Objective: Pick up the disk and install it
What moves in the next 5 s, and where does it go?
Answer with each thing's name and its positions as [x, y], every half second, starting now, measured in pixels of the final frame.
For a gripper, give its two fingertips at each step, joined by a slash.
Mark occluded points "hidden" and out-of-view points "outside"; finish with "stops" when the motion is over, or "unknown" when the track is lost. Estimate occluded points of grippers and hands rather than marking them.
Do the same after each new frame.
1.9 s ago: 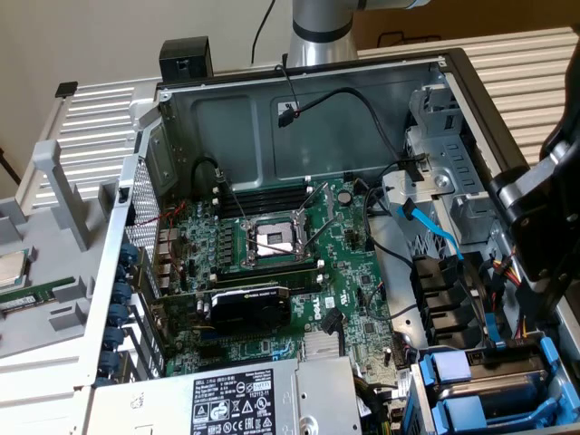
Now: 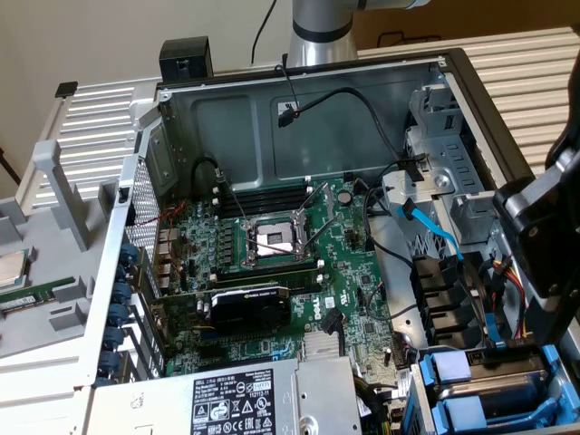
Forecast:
black robot gripper: [537, 341]/[545, 343] [536, 334]/[543, 336] [534, 328]/[541, 329] [533, 321]/[540, 323] [531, 314]/[538, 316] [528, 314]/[535, 315] [524, 314]/[531, 315] [521, 310]/[528, 311] [519, 306]/[526, 308] [517, 303]/[524, 305] [515, 301]/[523, 303]

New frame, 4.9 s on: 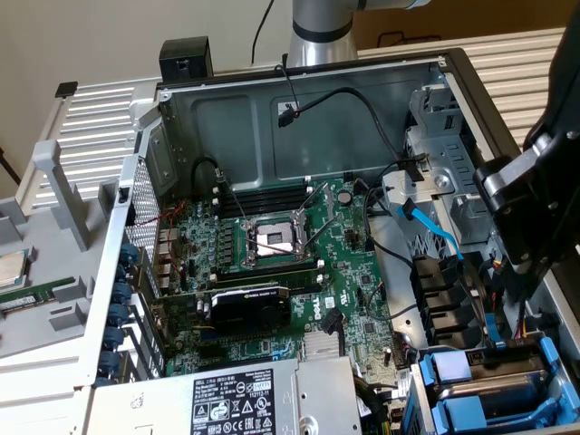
black robot gripper: [516, 301]/[523, 303] [514, 302]/[521, 303] [513, 303]/[521, 305] [514, 306]/[521, 308] [514, 309]/[521, 310] [515, 311]/[522, 313] [513, 314]/[521, 316] [512, 317]/[519, 319] [510, 319]/[517, 320] stops

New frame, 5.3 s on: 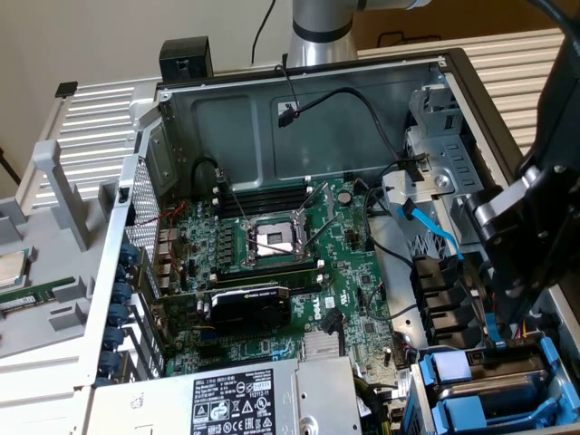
black robot gripper: [507, 323]/[514, 324] [505, 326]/[513, 328] [504, 329]/[512, 331] [503, 332]/[510, 334] [502, 335]/[509, 337] [501, 338]/[508, 339] [499, 340]/[507, 342] [497, 344]/[505, 346] [496, 346]/[503, 348] stops

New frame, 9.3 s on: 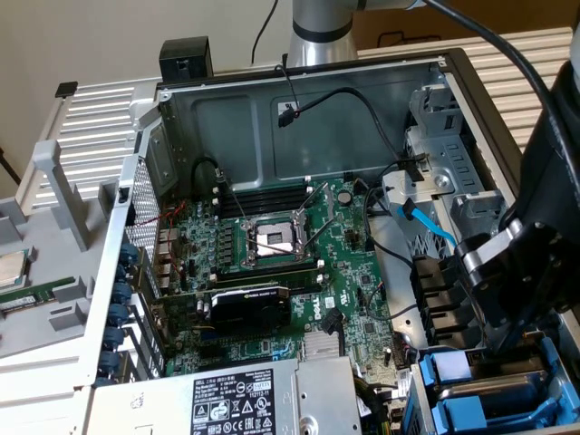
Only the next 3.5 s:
black robot gripper: [493, 353]/[500, 355] [495, 349]/[503, 350] [498, 344]/[505, 346] [500, 339]/[507, 341] [509, 324]/[516, 325] [514, 315]/[521, 317] [518, 313]/[526, 315] [521, 312]/[528, 314]

